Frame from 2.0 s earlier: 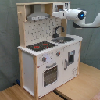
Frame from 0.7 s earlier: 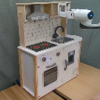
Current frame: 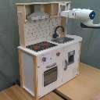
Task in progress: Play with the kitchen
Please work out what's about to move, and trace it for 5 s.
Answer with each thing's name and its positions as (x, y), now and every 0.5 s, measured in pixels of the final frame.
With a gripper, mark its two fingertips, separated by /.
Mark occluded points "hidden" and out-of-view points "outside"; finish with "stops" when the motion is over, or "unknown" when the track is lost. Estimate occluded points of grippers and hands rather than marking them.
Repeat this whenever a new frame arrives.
gripper: (60, 12)/(65, 11) (59, 9)/(63, 8) (55, 7)/(61, 7) (52, 7)/(58, 7) (50, 6)/(56, 7) (48, 5)/(55, 7) (48, 4)/(54, 7) (49, 4)/(55, 8) (49, 4)/(55, 9) (50, 5)/(55, 11) (51, 7)/(56, 13)

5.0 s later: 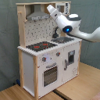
gripper: (51, 7)/(56, 13) (52, 8)/(56, 15) (54, 9)/(57, 17) (56, 9)/(59, 17) (58, 8)/(59, 16) (56, 8)/(56, 16) (54, 8)/(54, 16) (53, 7)/(52, 16) (53, 11)/(53, 11) (54, 12)/(54, 12) (56, 11)/(56, 11)

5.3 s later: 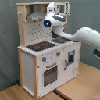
white toy microwave door: (63, 9) (64, 9) (65, 9) (66, 9) (67, 9) (68, 9) (69, 9) (70, 9) (71, 9) (72, 9) (73, 9)
gripper: (55, 10)/(55, 10) (58, 10)/(58, 10) (61, 11)/(61, 11) (63, 12)/(63, 12) (64, 12)/(64, 12) (66, 12)/(66, 12) (68, 12)/(68, 12) (70, 11)/(70, 11) (72, 11)/(72, 11) (72, 11)/(72, 11) (73, 10)/(73, 10)

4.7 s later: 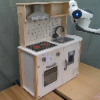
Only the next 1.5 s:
gripper: (72, 11)/(72, 11) (74, 10)/(74, 10) (76, 10)/(76, 10) (74, 8)/(74, 13)

